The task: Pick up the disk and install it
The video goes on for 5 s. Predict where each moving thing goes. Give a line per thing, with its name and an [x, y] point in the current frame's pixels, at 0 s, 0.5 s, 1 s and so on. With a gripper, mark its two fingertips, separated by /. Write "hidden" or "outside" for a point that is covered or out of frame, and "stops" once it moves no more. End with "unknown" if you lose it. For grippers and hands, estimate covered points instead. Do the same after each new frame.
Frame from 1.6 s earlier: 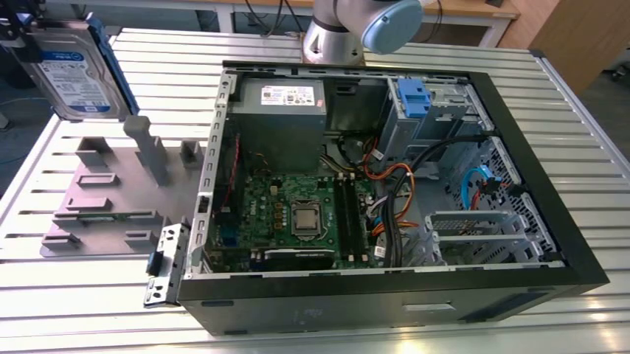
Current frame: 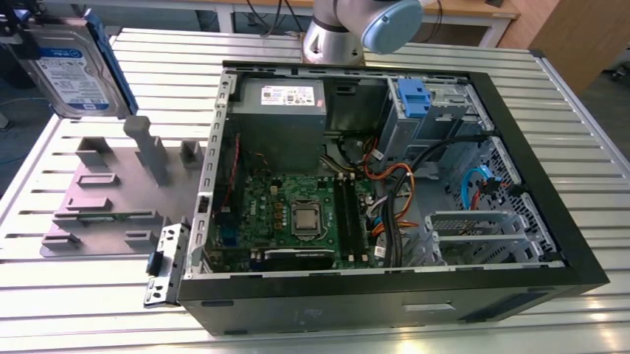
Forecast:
gripper: [55, 66]/[47, 79] [55, 65]/[46, 78] [54, 64]/[46, 77] [54, 63]/[45, 76] [53, 62]/[44, 75] [53, 62]/[44, 74] [51, 60]/[43, 73] [51, 59]/[42, 71] [50, 58]/[41, 70] [47, 53]/[38, 66] [46, 52]/[37, 65]

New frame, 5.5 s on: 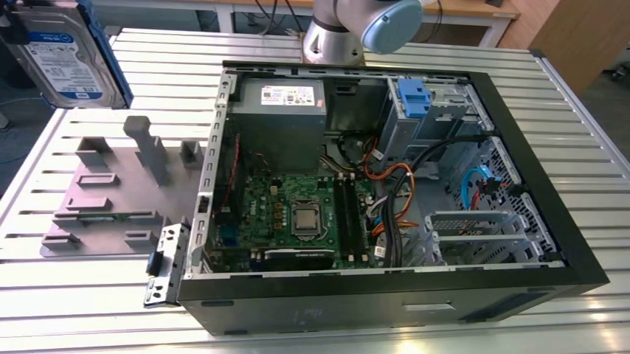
gripper: [46, 52]/[37, 65] [45, 51]/[36, 63] [44, 49]/[35, 62] [44, 48]/[35, 61] [43, 48]/[34, 60] [43, 47]/[33, 60] [42, 46]/[33, 59] [41, 45]/[32, 57] [40, 43]/[31, 56] stops

